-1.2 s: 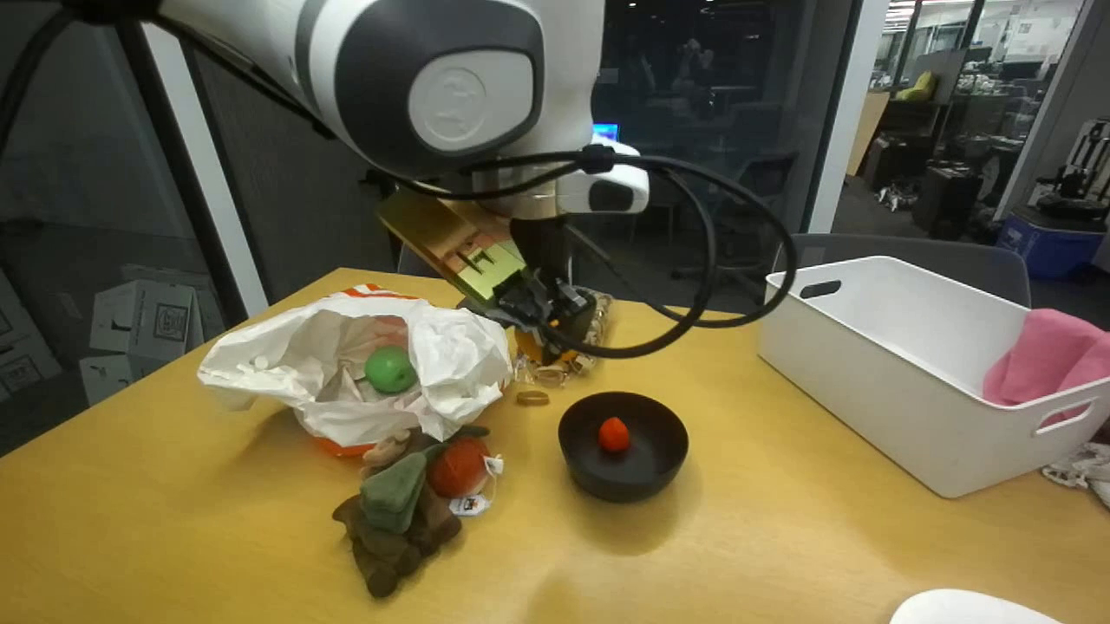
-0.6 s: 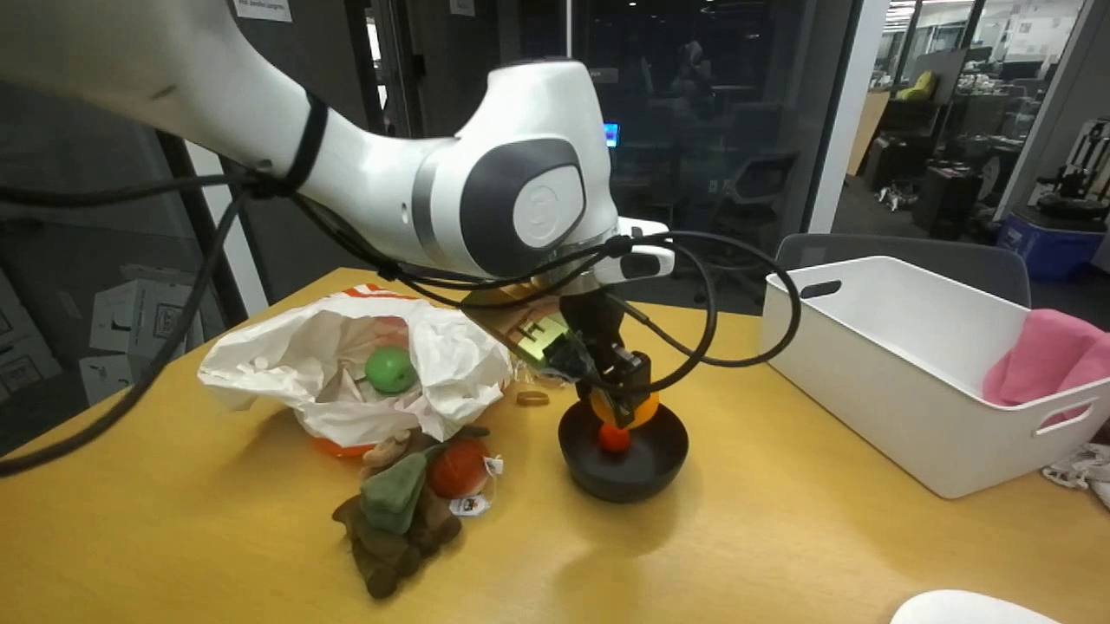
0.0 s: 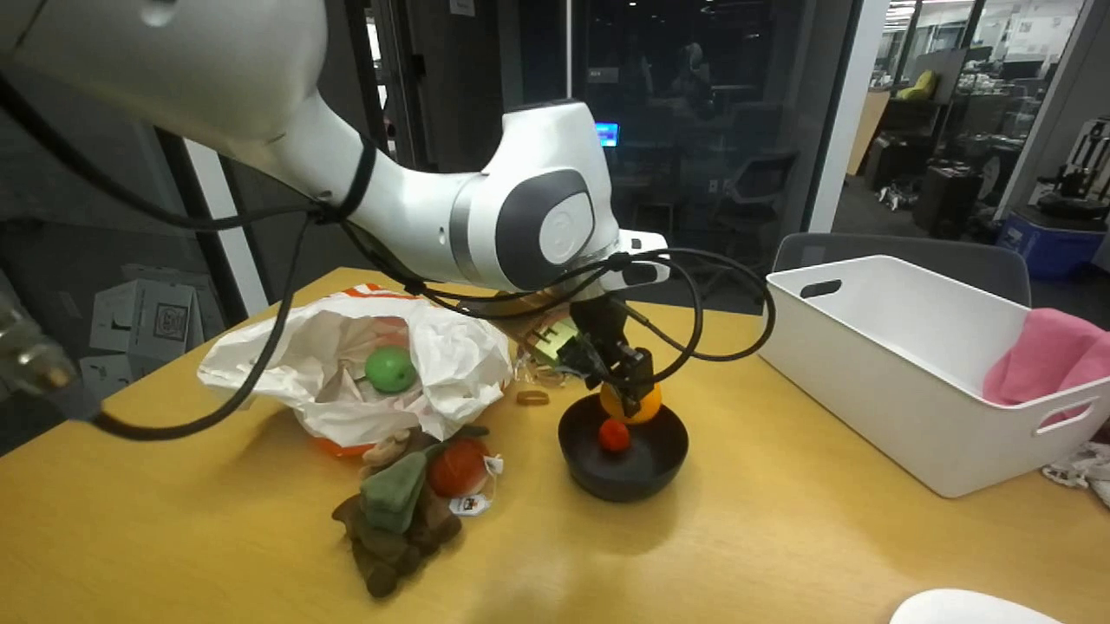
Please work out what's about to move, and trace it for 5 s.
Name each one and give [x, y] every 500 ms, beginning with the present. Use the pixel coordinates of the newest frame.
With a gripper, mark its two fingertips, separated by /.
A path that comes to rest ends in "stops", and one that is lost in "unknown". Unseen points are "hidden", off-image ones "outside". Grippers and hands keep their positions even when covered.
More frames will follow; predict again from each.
orange fruit: [631, 397] [629, 421] [626, 445] [624, 465] stops
green apple: [390, 369] [390, 369] [390, 369] [390, 369] [390, 369] [389, 368] [385, 367] [391, 357] [374, 349] [339, 313] [389, 298]
gripper: [633, 413]/[597, 389] [563, 369]/[523, 332] [414, 321]/[365, 289] [366, 373]/[307, 350] [385, 371]/[327, 359] [407, 364]/[353, 364] [409, 369]/[363, 375] [410, 356]/[370, 362] [402, 360]/[357, 356] [351, 325]/[303, 307] [409, 296]/[364, 275]

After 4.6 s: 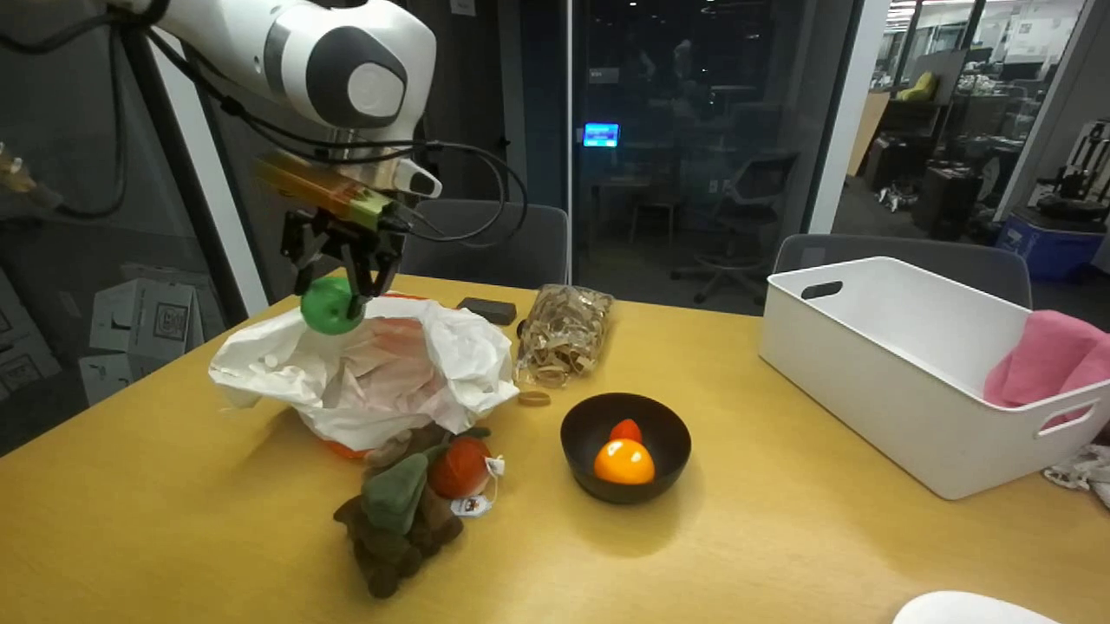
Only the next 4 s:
green apple: [331, 305] [404, 296] [487, 319] [572, 350] [630, 385] [627, 399] stops
gripper: [354, 316]/[307, 296] [421, 301]/[376, 280] [492, 357]/[451, 333] [638, 361]/[592, 337] [638, 402]/[597, 379] [636, 419]/[597, 397] [635, 420]/[593, 397] [613, 406]/[569, 375] [551, 378]/[507, 350]

